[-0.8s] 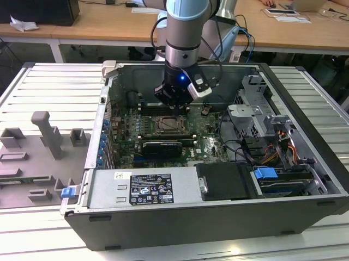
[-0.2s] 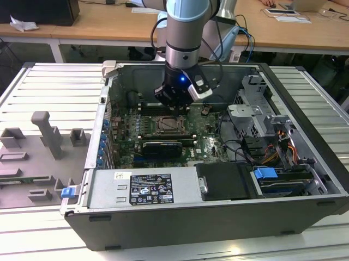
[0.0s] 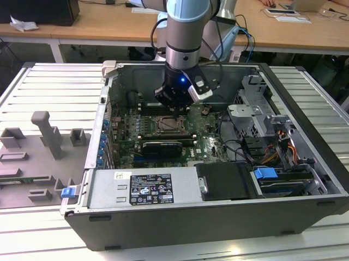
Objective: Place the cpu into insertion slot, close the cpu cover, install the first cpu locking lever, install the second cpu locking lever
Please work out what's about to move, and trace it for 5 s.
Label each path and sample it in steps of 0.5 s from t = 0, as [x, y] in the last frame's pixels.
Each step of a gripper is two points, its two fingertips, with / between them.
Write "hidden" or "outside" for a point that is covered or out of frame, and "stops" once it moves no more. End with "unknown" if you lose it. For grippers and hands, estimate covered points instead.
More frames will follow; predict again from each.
gripper: [177, 122]/[176, 122] [177, 122]/[177, 122] [178, 117]/[177, 117] [178, 121]/[178, 121] [179, 125]/[179, 125] [180, 128]/[179, 128] [180, 131]/[180, 131] [180, 131]/[179, 131] [178, 134]/[178, 134] [173, 135]/[173, 135] [169, 136]/[168, 137]

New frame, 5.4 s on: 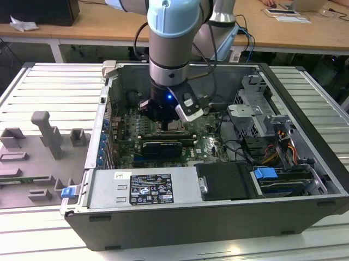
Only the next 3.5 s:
gripper: [166, 137]/[166, 137] [165, 138]/[165, 138] [163, 140]/[162, 140] [162, 140]/[161, 140] [159, 142]/[158, 142] [158, 141]/[158, 141] stops

